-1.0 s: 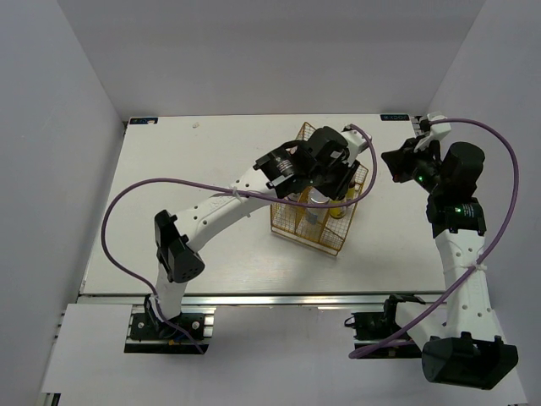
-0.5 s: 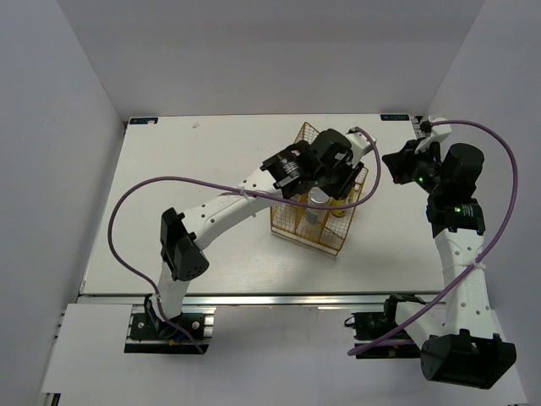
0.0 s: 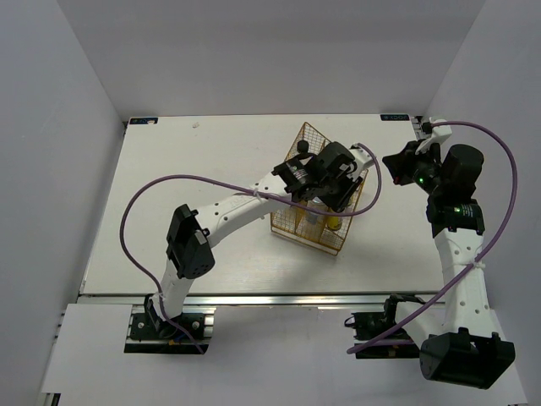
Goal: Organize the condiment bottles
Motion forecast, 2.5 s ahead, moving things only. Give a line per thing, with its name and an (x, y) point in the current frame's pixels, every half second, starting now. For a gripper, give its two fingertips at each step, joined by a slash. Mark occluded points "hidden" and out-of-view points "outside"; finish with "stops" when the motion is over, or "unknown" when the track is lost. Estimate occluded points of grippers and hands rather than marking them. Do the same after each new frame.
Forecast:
robot's left gripper: (339, 198)/(347, 204) (340, 202)/(347, 209) (340, 204)/(351, 214) (340, 200)/(356, 214) (327, 166)/(354, 184) (250, 151)/(282, 158)
robot's right gripper: (385, 157)/(385, 157) (384, 157)/(384, 157) (385, 157)/(385, 157) (384, 158)/(384, 158) (375, 162)/(392, 157) (378, 160)/(405, 155)

